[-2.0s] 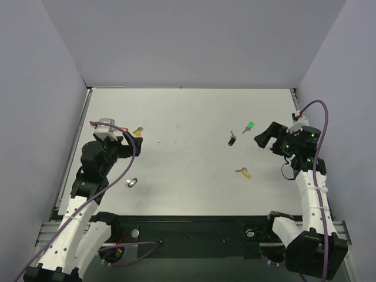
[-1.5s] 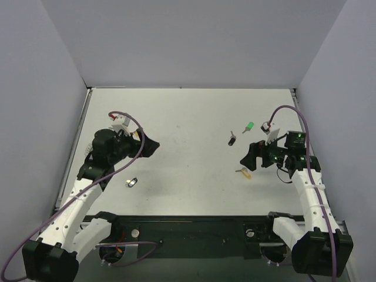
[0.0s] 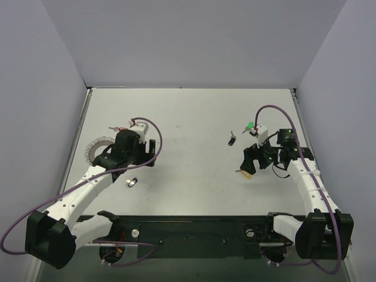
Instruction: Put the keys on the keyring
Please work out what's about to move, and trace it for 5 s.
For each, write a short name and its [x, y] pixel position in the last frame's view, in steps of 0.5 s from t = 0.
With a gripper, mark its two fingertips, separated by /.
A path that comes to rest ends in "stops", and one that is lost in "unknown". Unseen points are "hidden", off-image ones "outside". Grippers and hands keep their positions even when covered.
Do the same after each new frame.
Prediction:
key with black tag: [232, 139] [232, 139] [232, 139] [232, 139] [232, 139] [232, 139] [232, 139] [234, 139] [234, 141] [235, 142] [233, 147]
robot's left gripper: [138, 155]/[155, 158] [137, 154]/[154, 157] [134, 151]/[152, 153] [134, 150]/[151, 153] [134, 151]/[150, 152] [134, 151]/[150, 152] [134, 151]/[150, 153] [134, 151]/[150, 153] [134, 151]/[150, 153] [134, 151]/[150, 153] [145, 149]/[156, 152]
robot's right gripper: [241, 168]/[254, 157] [242, 169]/[253, 158] [248, 156]/[246, 143] [240, 141]/[237, 132] [236, 140]/[234, 134] [234, 139]/[233, 134] [233, 138]/[232, 135] [233, 138]/[233, 137] [233, 140]/[232, 138] [233, 141]/[232, 139] [232, 146]/[232, 145]

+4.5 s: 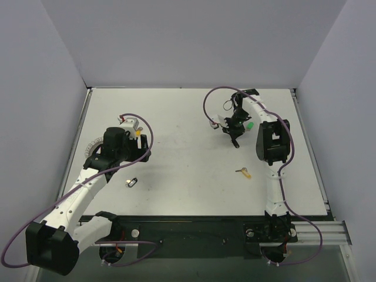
key with black tag: [235, 142] [233, 147] [226, 157] [226, 166] [227, 174] [227, 177] [227, 179] stops
robot's left gripper: [134, 151]/[150, 153] [146, 149]/[157, 152] [174, 154]/[180, 164] [209, 169]/[213, 176] [218, 169]/[220, 173] [220, 175]/[222, 179] [220, 174]/[222, 181] [223, 171]/[226, 178] [226, 174]/[228, 178] [226, 176]/[227, 180] [228, 178]/[228, 178]
robot's right gripper: [233, 140]/[232, 139] [232, 146]/[232, 145] [228, 152]/[229, 151] [230, 164]/[230, 163] [229, 174]/[229, 172] [228, 176]/[228, 175] stops

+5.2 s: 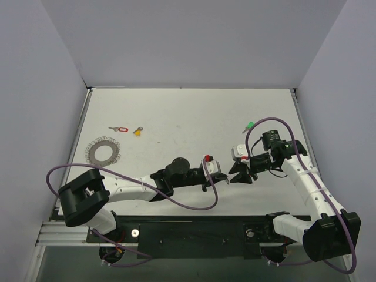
key with black tag: [227, 181] [222, 182] [225, 180] [226, 181] [225, 181] [225, 180] [225, 181] [226, 181] [230, 181] [236, 181] [236, 182]
robot's left gripper: [227, 178]/[227, 178] [222, 177]/[222, 177] [223, 178]/[223, 178] [224, 178]/[224, 178] [225, 178]/[225, 178] [225, 177]/[225, 177] [225, 178]/[225, 178] [225, 178]/[225, 178] [219, 172]/[223, 183] [217, 172]/[223, 189] [225, 175]/[227, 182]
robot's right gripper: [230, 181]/[229, 173] [229, 182]/[228, 174] [228, 179]/[227, 175] [227, 180]/[226, 176] [226, 180]/[226, 176] [226, 180]/[225, 176] [226, 179]/[226, 177] [227, 180]/[226, 178] [231, 179]/[230, 178] [238, 179]/[238, 178] [237, 181]/[237, 179]

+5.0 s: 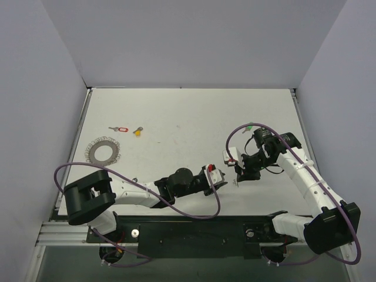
key with black tag: [236, 182] [236, 182] [236, 182] [235, 182] [235, 183] [233, 183] [232, 183] [230, 182] stops
robot's left gripper: [225, 175]/[227, 182] [230, 178]/[232, 182] [233, 179]/[234, 183] [234, 180]/[234, 181] [234, 180]/[234, 180] [232, 180]/[232, 180] [231, 180]/[231, 180] [228, 180]/[228, 180] stops

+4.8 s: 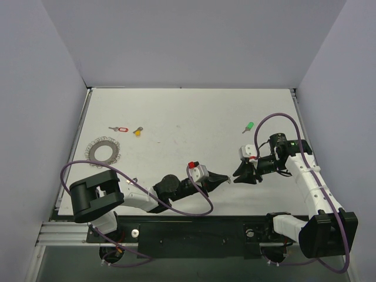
robot's left gripper: [228, 178]/[228, 178] [229, 180]/[229, 180] [229, 180]/[229, 180] [230, 180]/[230, 180] [230, 181]/[230, 181] [223, 170]/[230, 184] [217, 172]/[223, 185] [226, 177]/[229, 185] [229, 176]/[231, 181] [232, 179]/[233, 182] [233, 181]/[233, 181]

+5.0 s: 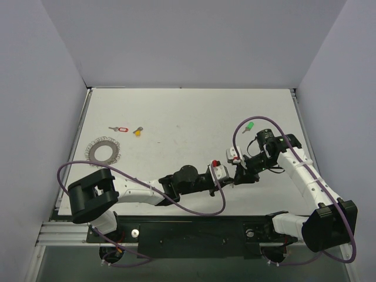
key with black tag: [233, 184] [224, 184] [219, 183] [219, 183] [220, 182] [221, 183] [229, 181] [233, 180] stops
robot's left gripper: [233, 181]/[233, 181] [216, 183]/[216, 183] [217, 180]/[217, 180] [218, 180]/[218, 180] [220, 178]/[220, 178] [220, 177]/[220, 177] [208, 163]/[216, 176] [219, 171]/[224, 181] [229, 174]/[231, 180] [232, 173]/[233, 178] [233, 174]/[234, 177]
robot's right gripper: [234, 184]/[234, 181] [233, 183]/[232, 174] [225, 175]/[223, 171] [223, 179]/[220, 173] [222, 180]/[219, 176] [221, 180]/[220, 178] [230, 183]/[230, 181] [236, 178]/[236, 176] stops

